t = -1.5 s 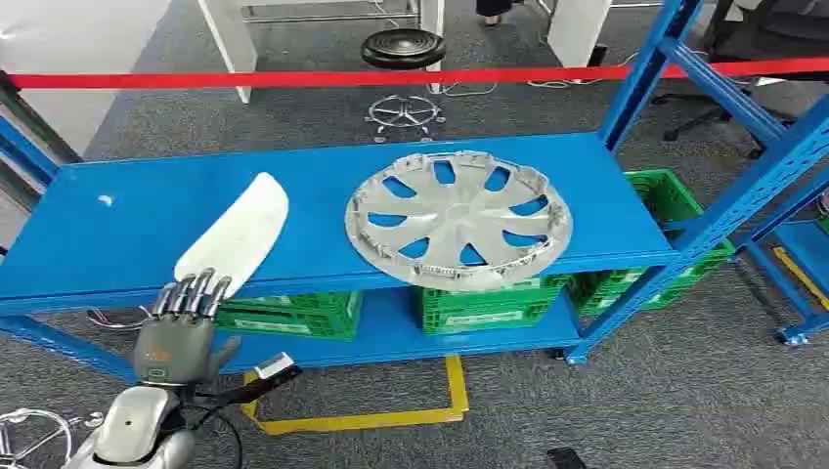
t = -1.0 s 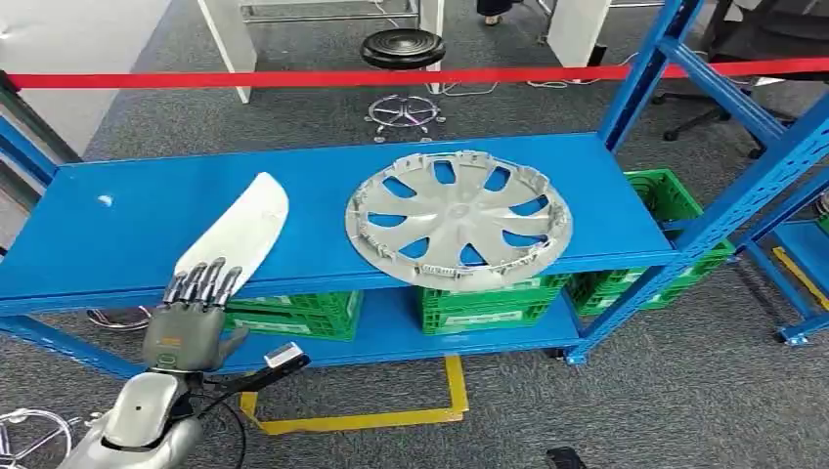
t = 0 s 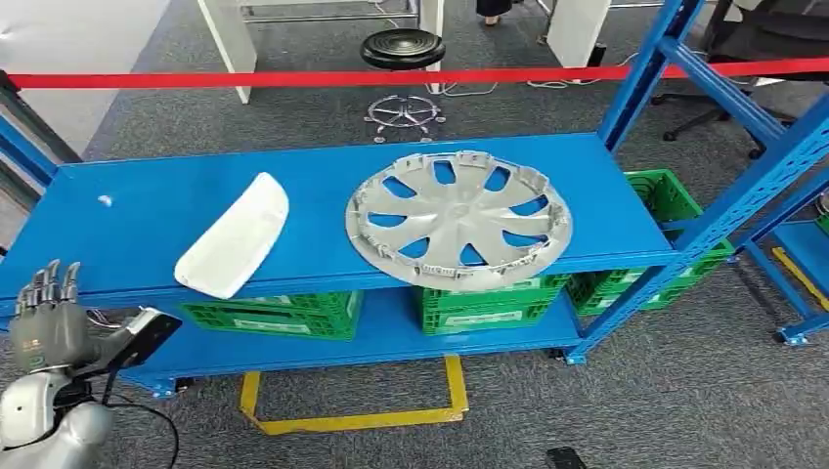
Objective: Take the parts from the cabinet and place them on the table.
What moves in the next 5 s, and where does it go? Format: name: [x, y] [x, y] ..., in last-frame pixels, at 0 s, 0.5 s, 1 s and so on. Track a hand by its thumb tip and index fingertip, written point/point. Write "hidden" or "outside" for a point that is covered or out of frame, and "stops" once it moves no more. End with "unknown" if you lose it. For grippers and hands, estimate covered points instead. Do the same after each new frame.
white curved plastic panel: [237, 237] [237, 237] [237, 237] [239, 238] [246, 243] [225, 243] [155, 210] [91, 168] [55, 173] [20, 178] [1, 233]
left robot hand: [137, 324]/[76, 264] [172, 323]/[134, 264] [207, 323]/[191, 264] [229, 330]/[225, 271] [211, 326]/[214, 280] [195, 310]/[201, 290] [163, 287]/[165, 276] [109, 263]/[103, 250] [74, 266]/[63, 250] [39, 269]/[23, 250] [5, 285]/[0, 263]

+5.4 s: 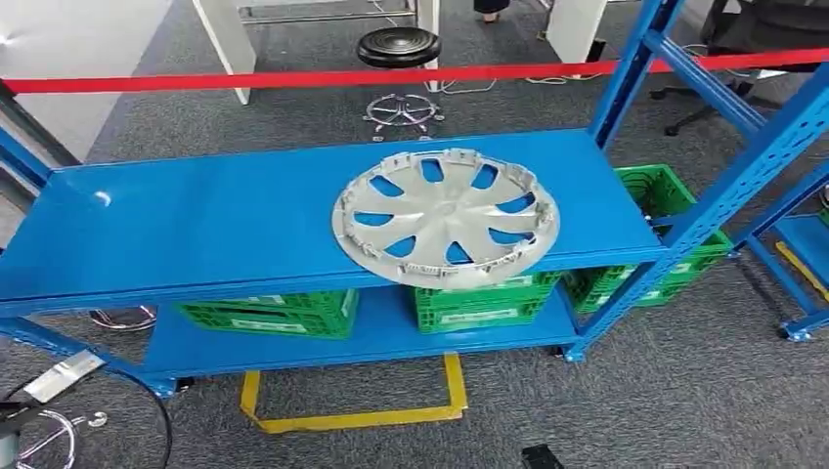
white curved plastic panel: hidden hidden hidden [30, 117] [27, 120] [24, 127] [18, 132] [18, 133] [23, 130] stops
left robot hand: outside outside outside [65, 224]/[50, 205] [61, 229]/[47, 209] [54, 237]/[41, 217] [49, 242]/[36, 222] [47, 244]/[34, 223] [53, 238]/[41, 219] stops

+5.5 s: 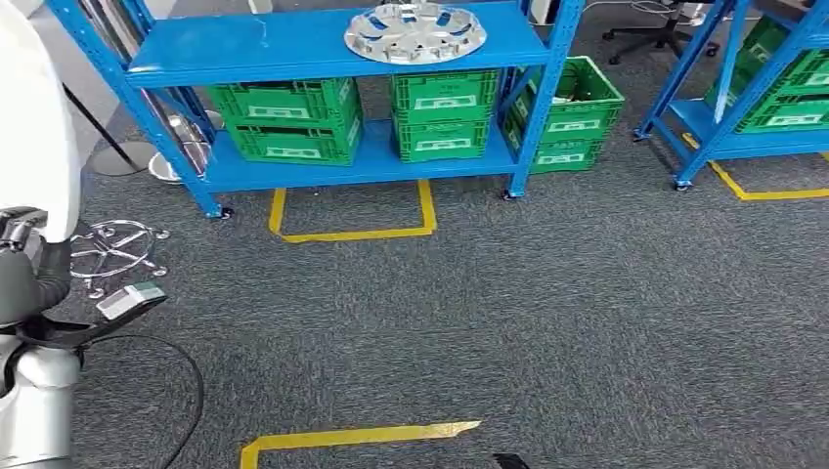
white curved plastic panel: [29, 124] [31, 123] [34, 122] [24, 130] [17, 136] [52, 109] [152, 83] [201, 78] [193, 81] [170, 87] [144, 95]
left robot hand: [57, 234]/[45, 215] [60, 234]/[48, 216] [63, 234]/[50, 216] [53, 239]/[37, 221] [45, 245]/[27, 226] [80, 223]/[64, 205] [157, 189]/[146, 171] [197, 183]/[188, 165] [190, 186]/[181, 168] [174, 193]/[163, 175] [155, 203]/[144, 186]
human hand: outside outside outside outside outside outside outside [32, 153]/[23, 150] outside outside [301, 96]/[294, 91]

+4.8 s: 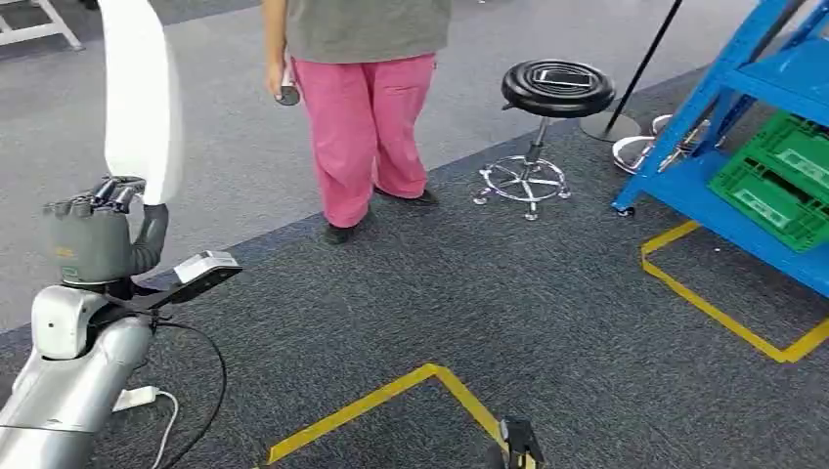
white curved plastic panel: [143, 93] [145, 98] [163, 73] [207, 78] [200, 84] [193, 90] [197, 88] [209, 79] [222, 80] [225, 83] [215, 87]
left robot hand: [155, 201]/[143, 184] [155, 207]/[145, 189] [172, 178]/[161, 158] [201, 184]/[196, 162] [197, 192]/[191, 170] [194, 199]/[187, 178] [197, 197]/[190, 175] [209, 187]/[203, 167] [216, 189]/[212, 169] [217, 187]/[215, 169] [202, 180]/[205, 166]
human hand: [278, 97]/[272, 93] [334, 93]/[328, 88] [411, 91]/[404, 85] [453, 98]/[448, 92] [523, 111]/[519, 105] [593, 124]/[589, 118] [677, 150]/[674, 144] [771, 182]/[768, 176] [824, 201]/[823, 194] outside outside

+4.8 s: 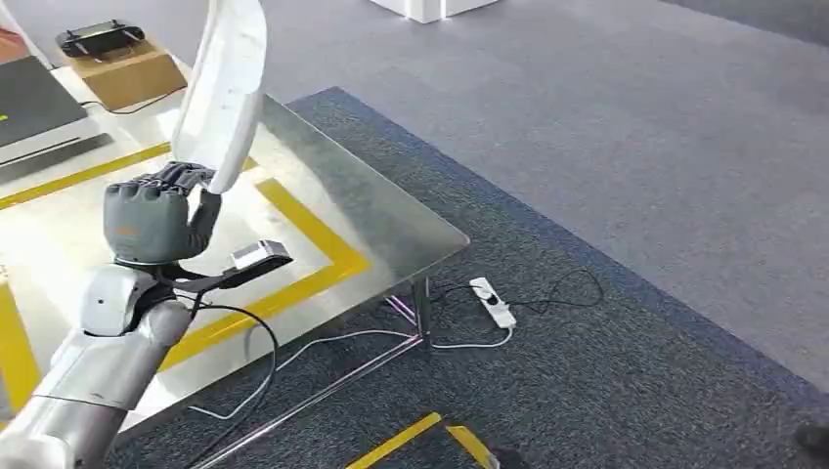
white curved plastic panel: [223, 88] [203, 104] [181, 132] [164, 139] [162, 153] [145, 170] [91, 233] [58, 238] [50, 242] [41, 246] [49, 254]
left robot hand: [211, 188]/[212, 172] [187, 183]/[192, 172] [163, 196]/[170, 186] [150, 201]/[158, 191] [148, 210]/[157, 199] [137, 222]/[145, 211] [85, 284]/[93, 272] [60, 295]/[67, 285] [78, 310]/[64, 277] [96, 324]/[61, 268] [119, 339]/[78, 286]

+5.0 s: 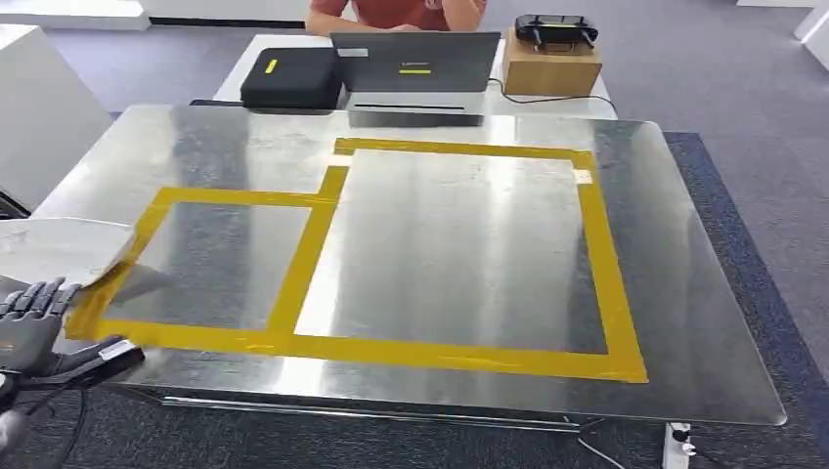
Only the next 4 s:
white curved plastic panel: [49, 254] [57, 247] [69, 241] [62, 234] [87, 204] [96, 187] [134, 154] [145, 126] [146, 110]
left robot hand: [119, 339]/[78, 286] [117, 341]/[78, 289] [124, 343]/[85, 291] [126, 351]/[82, 299] [120, 359]/[77, 308] [110, 384]/[67, 340] [142, 449]/[121, 402] [168, 467]/[153, 440] [181, 467]/[167, 459]

